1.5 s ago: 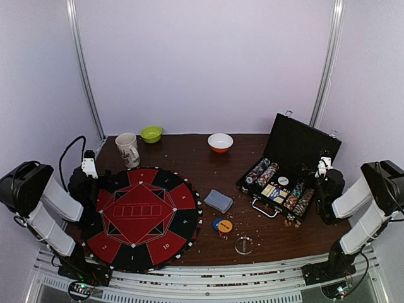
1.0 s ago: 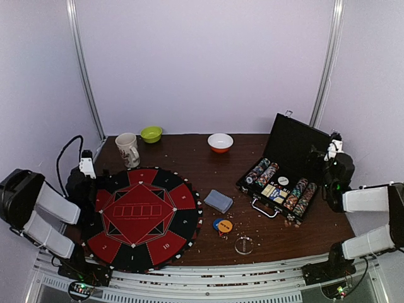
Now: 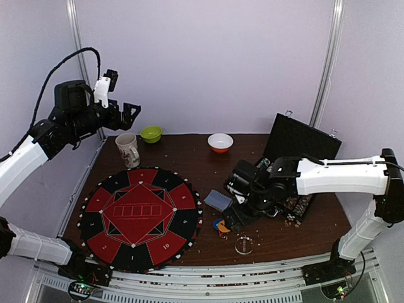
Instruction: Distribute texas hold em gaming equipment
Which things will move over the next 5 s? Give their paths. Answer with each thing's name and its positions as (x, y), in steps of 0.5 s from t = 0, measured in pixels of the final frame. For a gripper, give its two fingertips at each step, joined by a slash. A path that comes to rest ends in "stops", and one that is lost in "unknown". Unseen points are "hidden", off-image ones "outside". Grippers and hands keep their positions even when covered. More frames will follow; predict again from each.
clear round dealer button: (244, 246) hidden hidden hidden (187, 182) (174, 180) (169, 178) (147, 171) (142, 174) stops
left gripper: (131, 125)/(140, 108) (134, 132)/(143, 117) (137, 139)/(146, 126) (146, 151)/(153, 142) (172, 181)/(173, 172) (175, 182)/(175, 173) (171, 180)/(171, 174) (149, 173)/(149, 168) (143, 176)/(142, 170) (143, 177)/(143, 172) (140, 178)/(142, 171)
right gripper: (232, 231)/(224, 218) (236, 240)/(227, 228) (240, 249)/(231, 238) (230, 241)/(221, 233) (189, 190)/(187, 183) (177, 186)/(175, 180) (176, 186)/(174, 177) (198, 187)/(186, 172) (206, 192)/(191, 174) (207, 194)/(191, 177) (209, 195)/(194, 177)

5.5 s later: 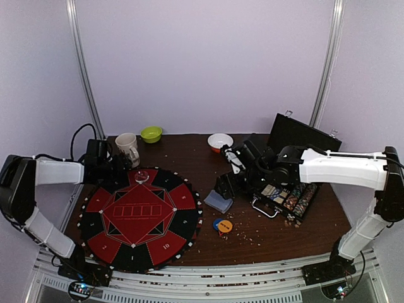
orange big blind button: (225, 226) (225, 226) (225, 226) (225, 226) (225, 226) (225, 226) (225, 226) (225, 226) (225, 226) (232, 232) (234, 234)
left gripper: (129, 170)/(130, 160) (153, 184)/(154, 170) (163, 198)/(168, 186) (170, 208)/(178, 196) (179, 214)/(187, 199) (193, 221)/(200, 210) (207, 227)/(213, 222) (212, 228)/(217, 223) (216, 228)/(220, 222) stops
right gripper: (226, 199)/(215, 187) (231, 214)/(223, 205) (233, 218)/(225, 210) (233, 217)/(225, 210) (231, 215)/(224, 208) (231, 221)/(226, 215) (232, 227)/(227, 222) (230, 228)/(225, 223) (231, 228)/(226, 224) (234, 230)/(229, 226) (235, 230)/(230, 226)

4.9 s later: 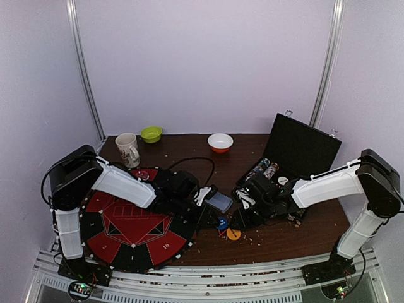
blue small blind button: (221, 223) (221, 223) (221, 223) (221, 223) (221, 223) (218, 224) (196, 229) (183, 231) stops
red and black triangular all-in marker: (223, 229) (223, 229) (223, 229) (223, 229) (228, 227) (232, 225) stops
left gripper: (217, 227)/(220, 222) (216, 227)/(220, 222) (215, 227)/(218, 222) (214, 227)/(218, 222) (212, 227)/(217, 222) (201, 219)/(208, 215) (175, 196)/(182, 188) (160, 183)/(168, 173) stops
right gripper: (235, 230)/(230, 226) (235, 229)/(230, 225) (227, 222)/(222, 218) (225, 224)/(221, 220) (226, 222)/(221, 218) (224, 220)/(219, 217) (202, 226)/(197, 222) (192, 229)/(186, 223) (208, 210)/(200, 198) (234, 236)/(224, 223) (240, 243)/(230, 231)

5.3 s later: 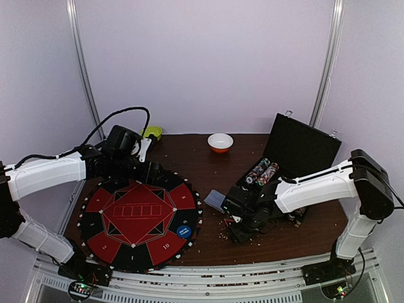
orange big blind button: hidden hidden (199, 186) (188, 181) (183, 181) hidden (104, 193) hidden hidden hidden (80, 217)
left gripper: (163, 184)/(170, 175) (166, 184)/(173, 176) (178, 184)/(180, 178) (181, 183)/(182, 176) (182, 183)/(182, 176) (151, 183)/(152, 178) (103, 196)/(104, 190) (84, 211)/(85, 205) (77, 217)/(79, 211) (73, 204)/(77, 195) (67, 187)/(73, 176)
right gripper: (240, 243)/(231, 232) (231, 232)/(224, 223) (205, 200)/(201, 194) (190, 190)/(187, 184) (186, 193)/(181, 184) (194, 203)/(185, 190) (216, 218)/(203, 203) (231, 227)/(216, 211) (233, 227)/(220, 212) (239, 207)/(227, 192) (246, 182)/(235, 168)

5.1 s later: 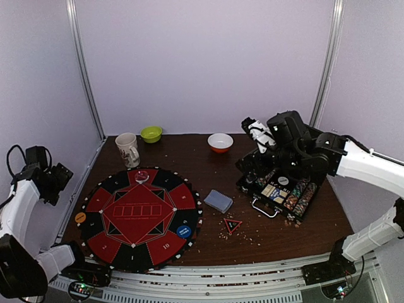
left gripper: (66, 184)/(73, 173) (77, 161)/(71, 149) (79, 162)/(75, 149) (80, 163)/(76, 150) (80, 163)/(76, 150) (78, 156)/(73, 143) (134, 146)/(127, 126) (191, 178)/(188, 163) (210, 190)/(208, 179) (211, 189)/(210, 180) (202, 196)/(202, 188)
right gripper: (247, 177)/(237, 164) (262, 177)/(254, 168) (262, 178)/(255, 170) (260, 181)/(253, 175) (259, 183)/(252, 177) (255, 170)/(247, 163) (228, 178)/(224, 170) (214, 187)/(211, 179) (212, 188)/(209, 181) (213, 189)/(209, 180) (220, 191)/(215, 178)

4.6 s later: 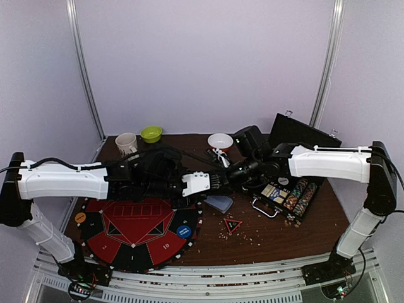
left gripper: (211, 189)/(210, 181) (200, 199)/(199, 190) (194, 212)/(196, 205) (193, 215)/(197, 208) (192, 215)/(198, 207) (189, 196)/(200, 188) (181, 192)/(193, 183) (176, 195)/(187, 185) (176, 196)/(188, 186) (178, 199)/(191, 189) (178, 199)/(191, 190)
right gripper: (213, 189)/(209, 179) (222, 191)/(216, 178) (249, 186)/(242, 176) (259, 185)/(251, 175) (260, 182)/(252, 172) (254, 178)/(246, 169) (251, 179)/(244, 171) (251, 181)/(244, 173) (251, 182)/(244, 175) (249, 183)/(241, 177) (248, 183)/(241, 177)

